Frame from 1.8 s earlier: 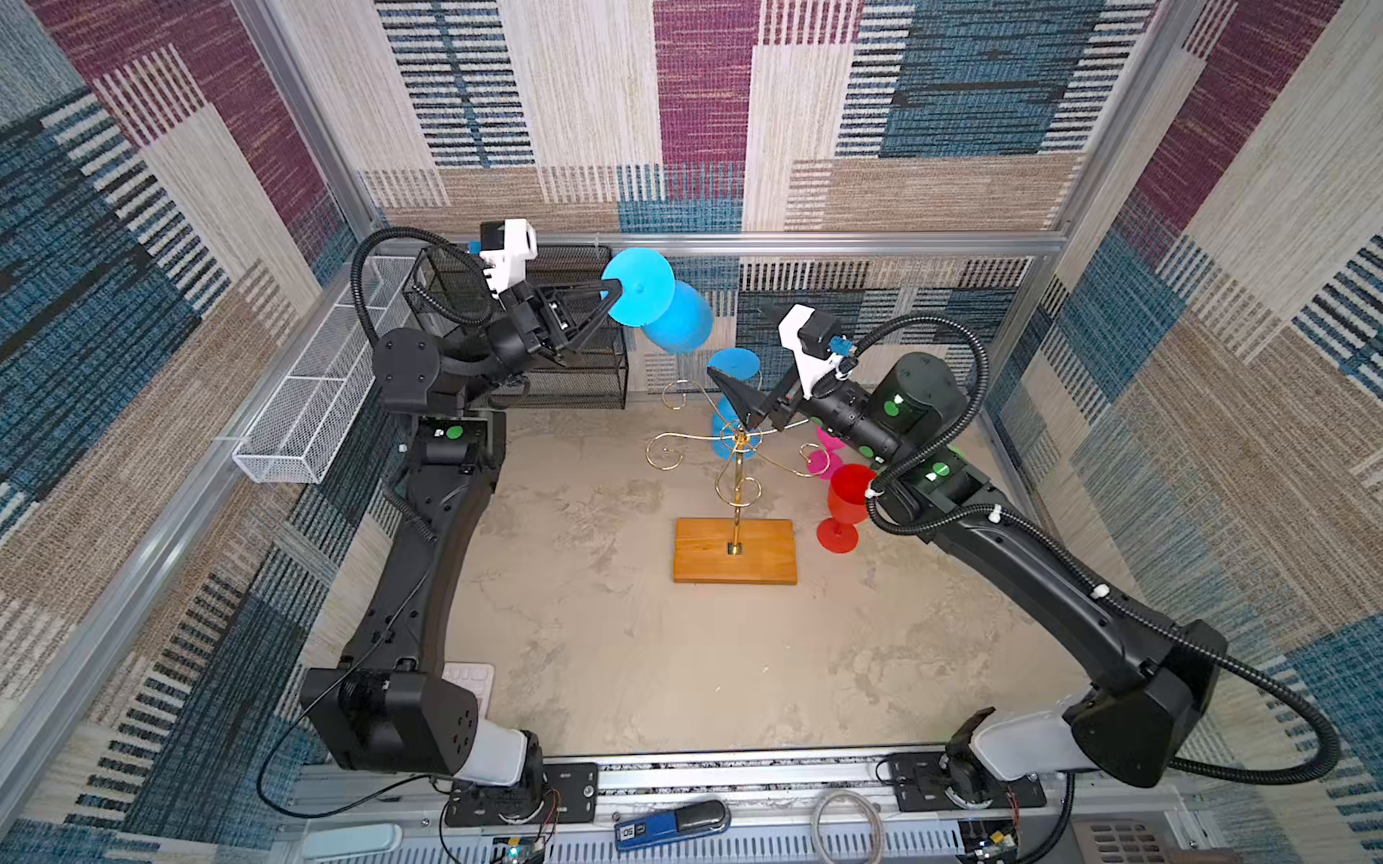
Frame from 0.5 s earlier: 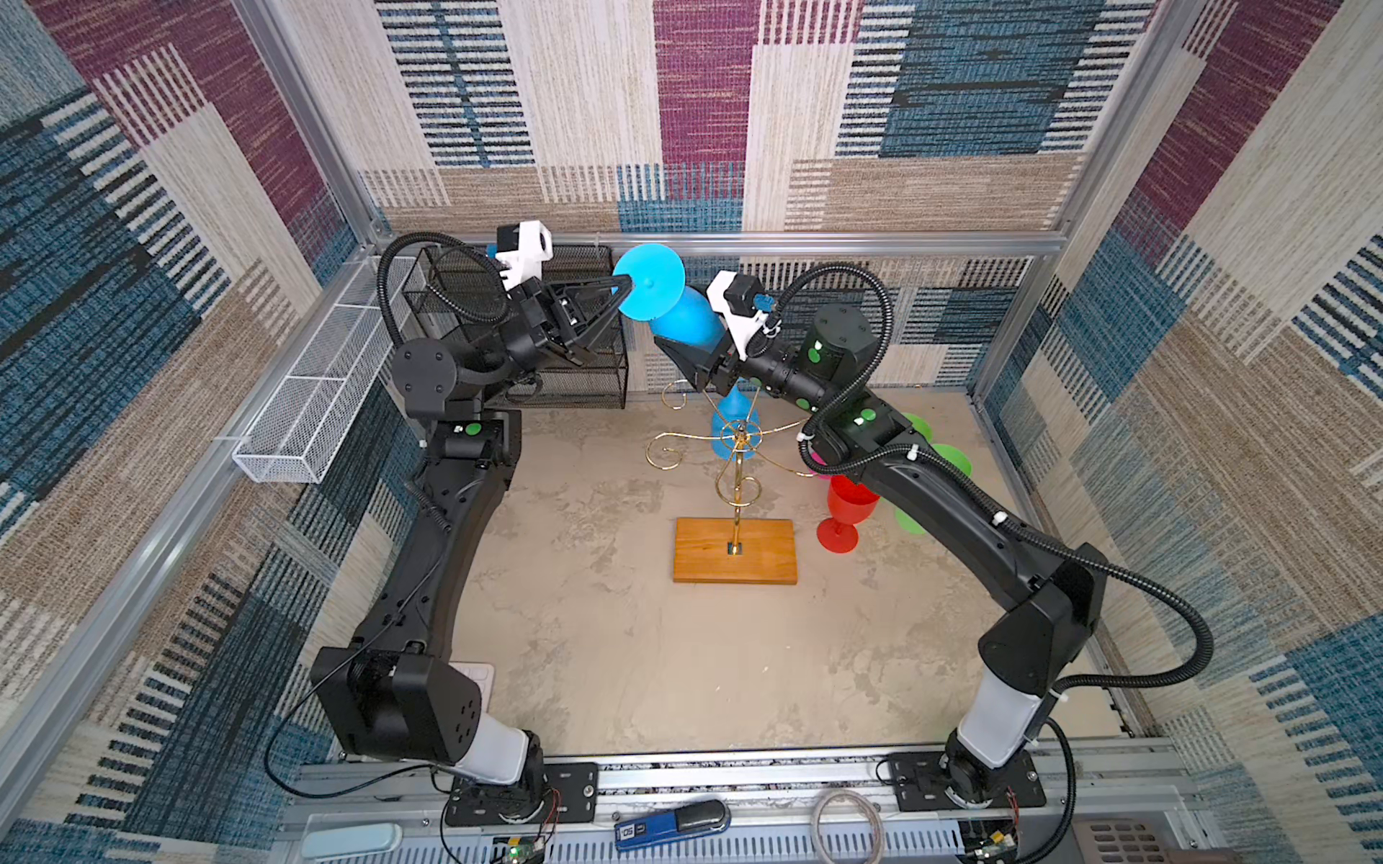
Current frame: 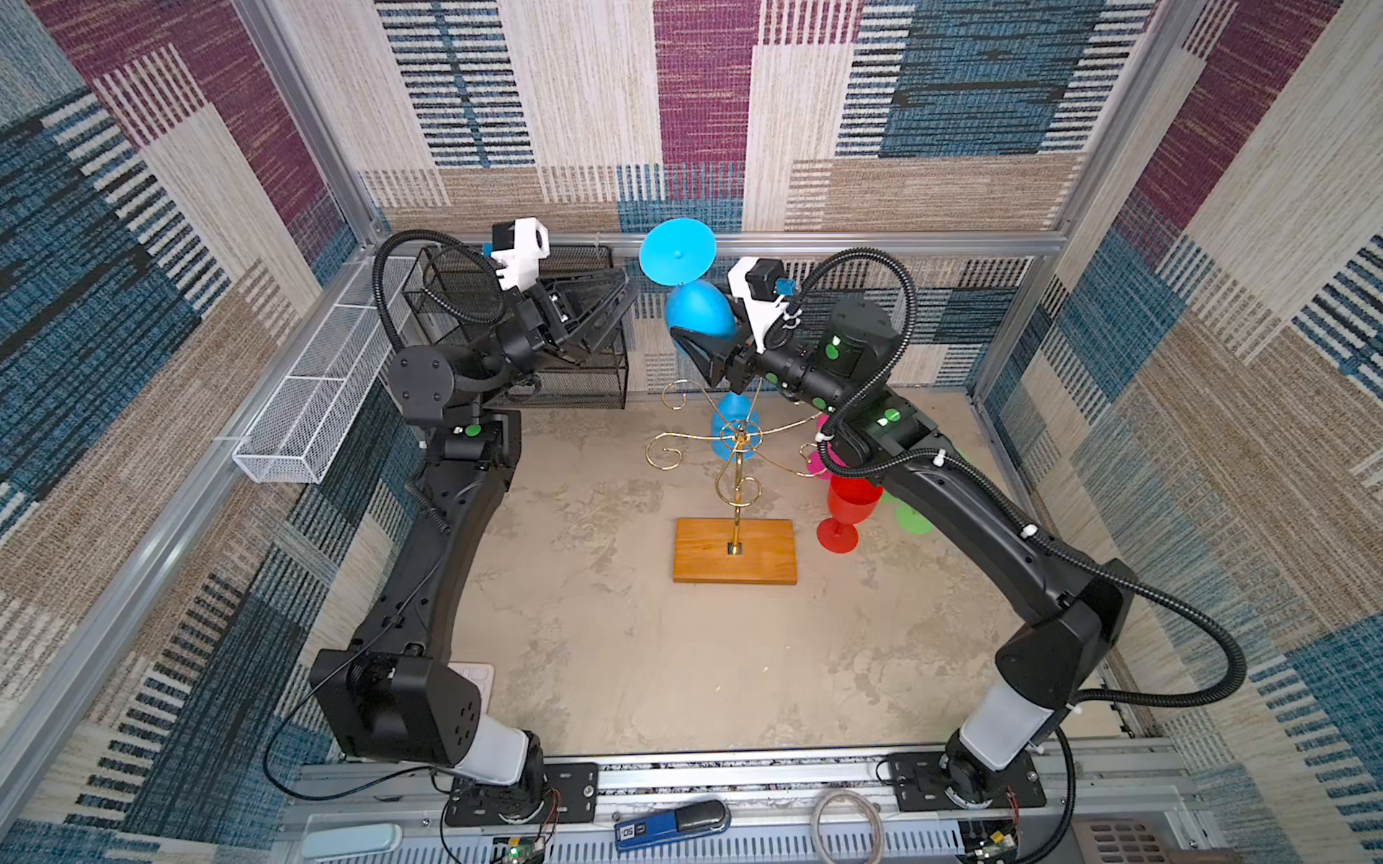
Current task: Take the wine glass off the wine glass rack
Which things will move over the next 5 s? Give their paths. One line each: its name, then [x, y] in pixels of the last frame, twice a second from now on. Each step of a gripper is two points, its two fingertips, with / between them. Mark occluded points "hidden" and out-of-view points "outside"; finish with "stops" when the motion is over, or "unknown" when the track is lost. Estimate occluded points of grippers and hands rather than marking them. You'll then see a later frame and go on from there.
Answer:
blue plastic wine glass: [691, 289] [740, 309] [726, 354] [694, 391] [681, 400] [678, 388] [674, 376] [672, 368] [674, 373] [676, 378] [676, 417]
robot's left gripper: [634, 287]/[623, 276] [607, 314]/[620, 325] [613, 330]/[638, 362] [623, 336]/[643, 367] [630, 349]/[639, 363] [623, 346]/[624, 349] [597, 332]/[599, 334] [589, 339]/[590, 341] [593, 345]/[595, 347] [589, 350]/[593, 352] [535, 370]/[583, 392]
robot's right gripper: [674, 329]/[710, 290] [729, 352]/[769, 319] [716, 403]/[752, 370] [685, 431]/[717, 396] [674, 439]/[704, 405] [684, 442]/[720, 396] [744, 441]/[787, 384] [745, 405]/[778, 371] [706, 377]/[726, 356] [708, 366]/[710, 365] [742, 369]/[744, 367]

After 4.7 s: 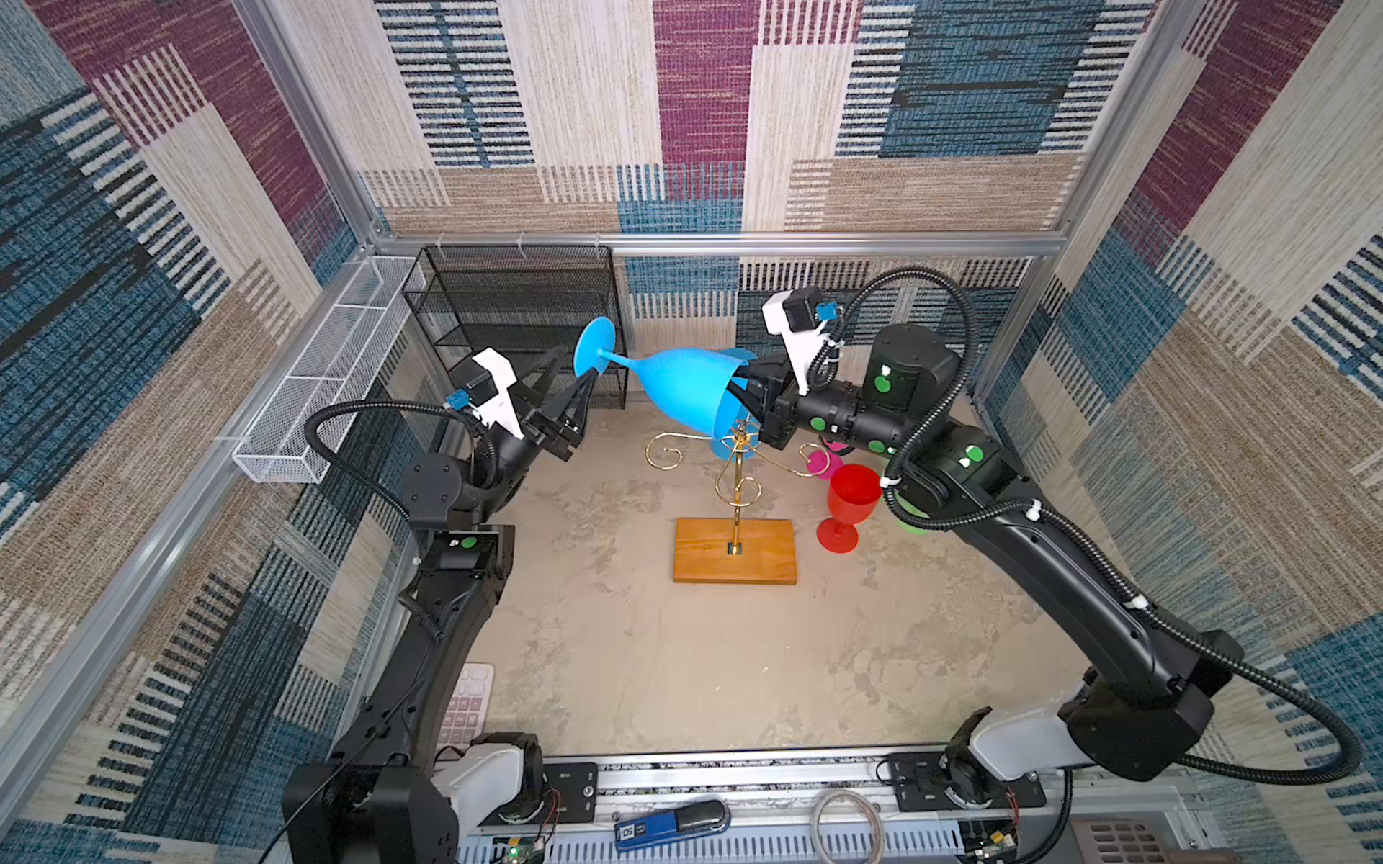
blue plastic wine glass: [676, 380] [676, 442] [675, 505] [692, 563] [725, 590] [755, 591] [795, 604] [815, 606] stops
robot's left gripper: [561, 350]/[593, 370] [516, 378]/[566, 395] [470, 386]/[512, 385] [458, 392]/[499, 390] [453, 396]/[492, 392] [446, 395]/[484, 392] stops
robot's right gripper: [718, 371]/[720, 369] [752, 373]/[754, 371] [697, 465]/[699, 462] [729, 560]/[731, 558] [759, 572]/[761, 571] [784, 567]/[786, 565] [830, 607]/[833, 606] [845, 595]/[848, 594] [847, 592]/[850, 591] [844, 600]/[847, 599] [832, 593]/[851, 586]

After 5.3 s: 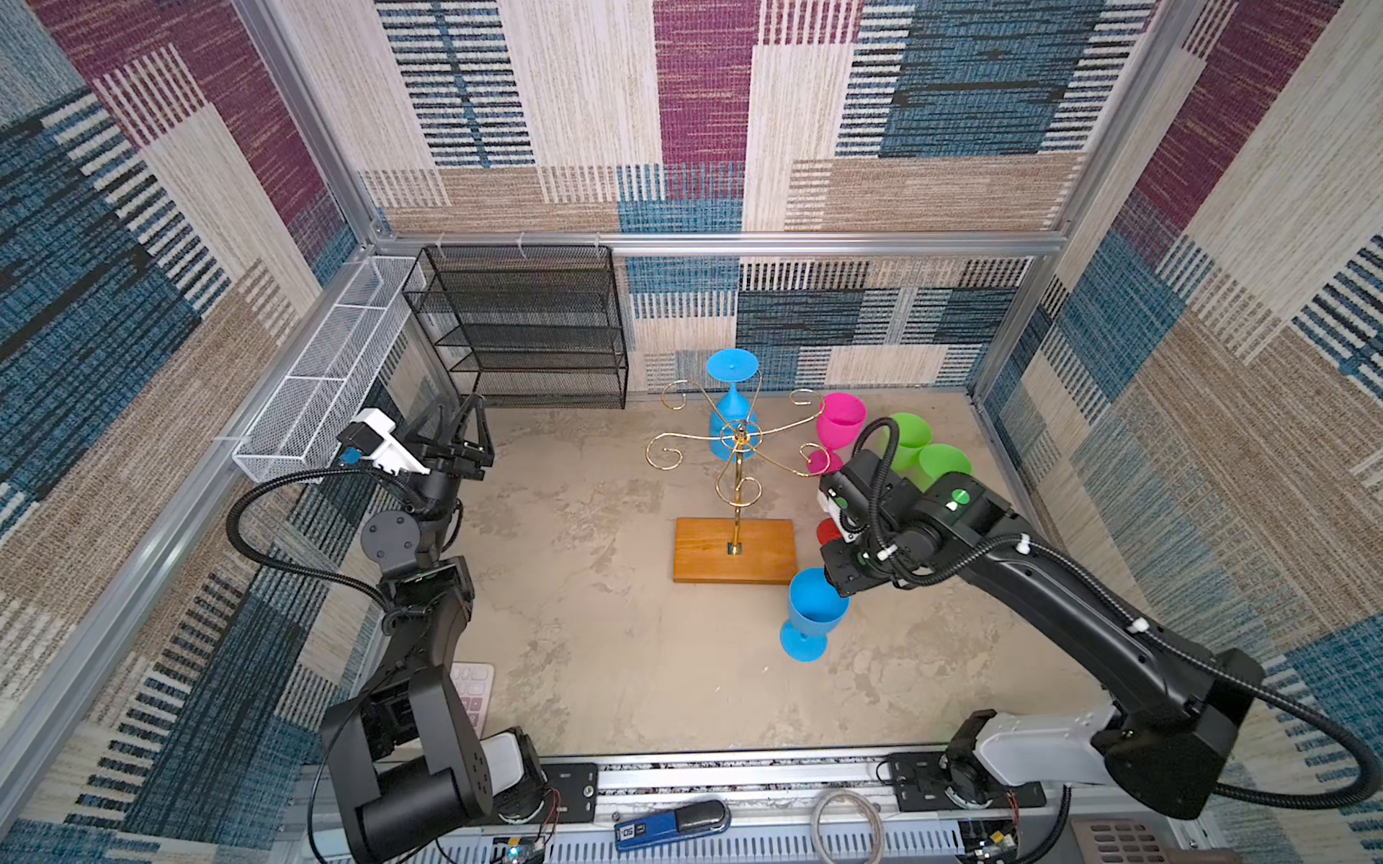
blue plastic wine glass: [733, 406] [733, 406] [733, 406] [733, 406] [733, 406] [732, 406] [729, 406] [728, 406] [723, 406] [734, 380] [735, 377]
robot's left gripper: [444, 397]/[477, 397] [493, 364]/[518, 370] [549, 344]/[581, 345] [566, 373]/[598, 377] [563, 385]/[597, 394] [553, 387]/[589, 397] [545, 385]/[580, 395] [542, 384]/[577, 393] [539, 383]/[572, 392] stops
robot's right gripper: [828, 577]/[860, 566] [846, 518]/[898, 511] [875, 425]/[929, 428] [839, 359]/[866, 357] [791, 346]/[804, 344] [759, 351]/[770, 351] [748, 361]/[756, 360] [740, 358]/[749, 356] stops

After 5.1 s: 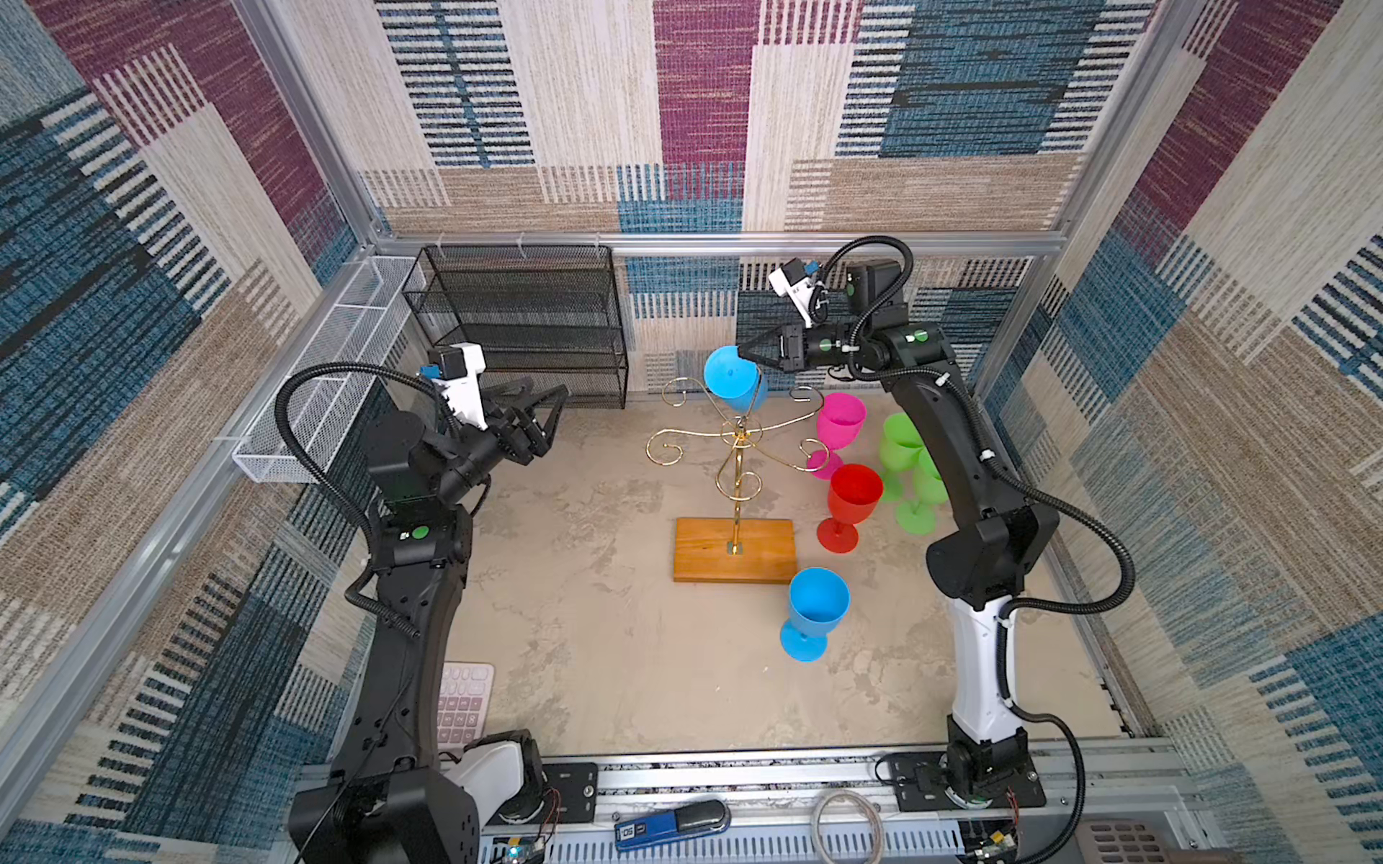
blue plastic wine glass: [735, 378] [737, 382] [741, 380] [739, 374] [743, 376] [752, 376] [756, 384] [748, 389] [731, 387] [716, 361] [717, 322]
robot's left gripper: [531, 381]/[564, 389] [530, 382]/[563, 390] [530, 381]/[563, 389] [530, 381]/[562, 389] [530, 381]/[562, 389] [529, 382]/[561, 390] [529, 382]/[561, 390] [528, 381]/[560, 389] [528, 382]/[560, 389] [523, 375]/[555, 385] [536, 345]/[559, 357]
robot's right gripper: [741, 351]/[742, 351] [743, 353]/[744, 353] [750, 348]/[751, 348] [750, 339]/[750, 339] [755, 341]/[756, 341] [763, 341]/[764, 341] [769, 352]/[770, 352] [761, 358]/[761, 358] [743, 358]/[743, 358] [729, 326]/[730, 327] [733, 289]/[733, 289]

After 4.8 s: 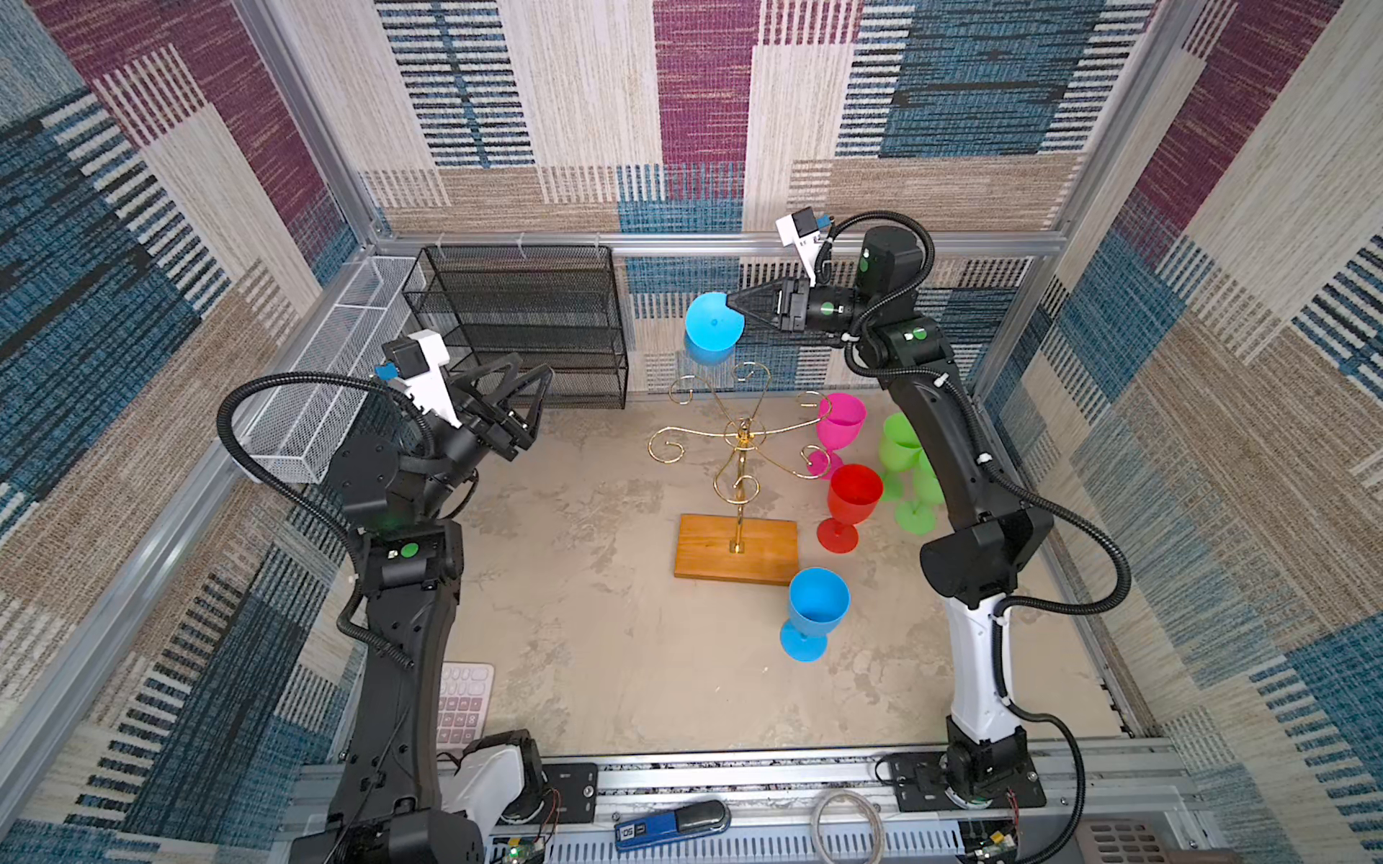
blue plastic wine glass: [713, 330] [722, 309] [709, 304] [681, 317] [666, 317] [662, 309] [658, 306] [661, 308] [666, 313] [659, 315] [672, 307]
robot's left gripper: [518, 358]/[548, 370] [591, 336]/[601, 348] [645, 345]/[649, 356] [659, 341]/[661, 350] [662, 337]/[662, 341] [650, 330]/[650, 330] [632, 302]/[631, 302] [638, 309]/[638, 308] [640, 310]/[639, 308] [636, 310]/[635, 309] [630, 311]/[622, 300]
robot's right gripper: [728, 300]/[728, 300] [747, 277]/[747, 277] [730, 285]/[731, 284] [700, 304]/[701, 303] [676, 313]/[676, 311] [680, 328]/[693, 302] [732, 392]/[780, 330] [696, 361]/[745, 293] [654, 346]/[696, 281] [639, 348]/[677, 295] [648, 347]/[681, 304]

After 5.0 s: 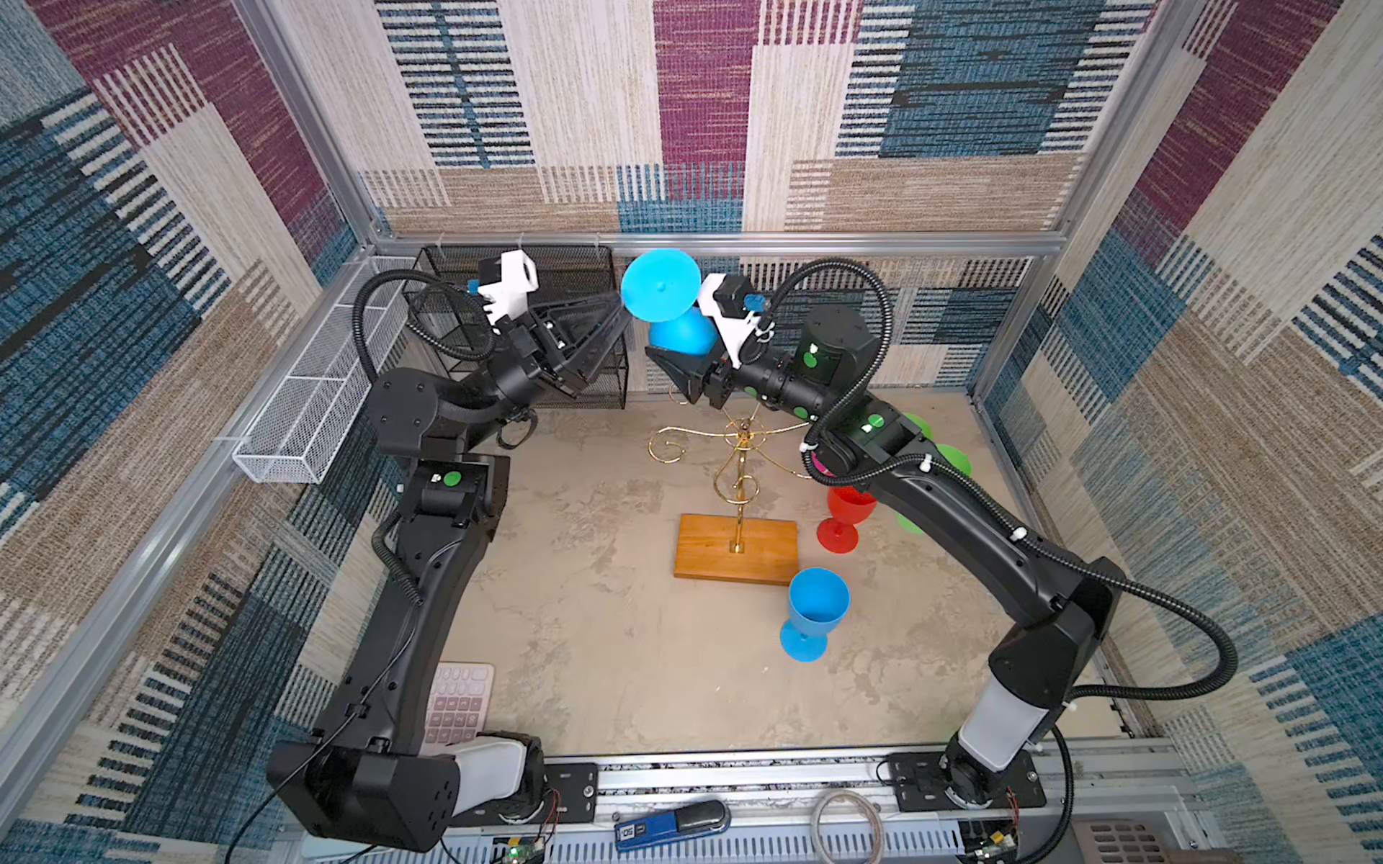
blue plastic wine glass: [672, 307] [691, 313] [698, 336] [676, 394] [662, 410] [653, 410] [638, 398] [622, 387] [596, 393] [587, 400] [587, 404]
robot's left gripper: [630, 311]/[622, 300] [581, 319]/[589, 328] [580, 354]/[614, 390] [594, 353]/[624, 388] [607, 367]/[626, 391] [614, 380]/[616, 383] [599, 372]/[602, 375] [541, 367]/[544, 368] [505, 384]/[507, 384] [512, 400]/[513, 401] [512, 404]/[513, 404]
robot's right gripper: [648, 347]/[681, 304] [668, 313]/[704, 272] [671, 388]/[702, 348] [663, 444]/[692, 403] [648, 458]/[676, 417] [643, 459]/[671, 418] [650, 465]/[684, 404] [714, 439]/[747, 373] [715, 414]/[740, 367] [656, 387]/[678, 358] [626, 390]/[632, 382]

